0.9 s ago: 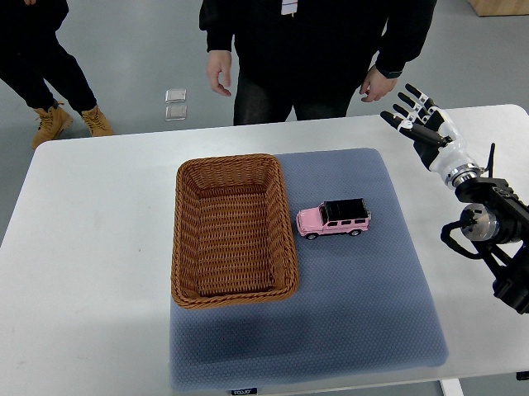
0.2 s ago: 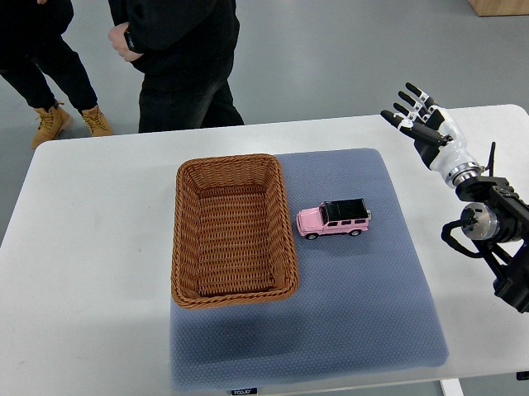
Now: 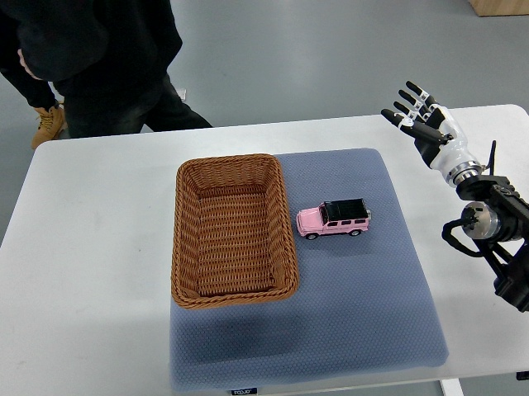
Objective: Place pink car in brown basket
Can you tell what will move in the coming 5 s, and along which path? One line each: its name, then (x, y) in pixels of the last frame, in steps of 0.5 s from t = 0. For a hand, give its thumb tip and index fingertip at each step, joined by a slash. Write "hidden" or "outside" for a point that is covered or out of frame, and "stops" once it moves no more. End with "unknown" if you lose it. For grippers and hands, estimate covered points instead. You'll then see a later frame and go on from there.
pink toy car: (333, 219) (333, 219) (333, 219) (333, 219) (333, 219) (333, 219) (333, 219) (333, 217) (324, 197) (304, 157) (240, 189)
five-fingered robot hand: (383, 111)/(407, 82) (379, 114)/(403, 84) (374, 118)/(397, 84) (360, 151)/(366, 105) (349, 215)/(322, 159) (355, 228)/(326, 175) (357, 235)/(328, 189) (357, 233)/(334, 195) (350, 212)/(331, 176) (333, 175)/(316, 136) (270, 199)/(247, 162)

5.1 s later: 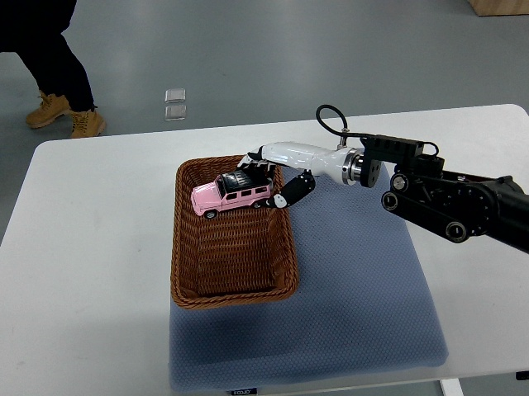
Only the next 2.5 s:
pink toy car: (232, 193) (226, 213) (229, 215) stops
five-fingered robot hand: (262, 203)/(239, 166) (255, 222)/(232, 186) (293, 182)/(282, 135) (332, 142)/(332, 83) (364, 133)/(379, 89) (383, 127)/(407, 93)

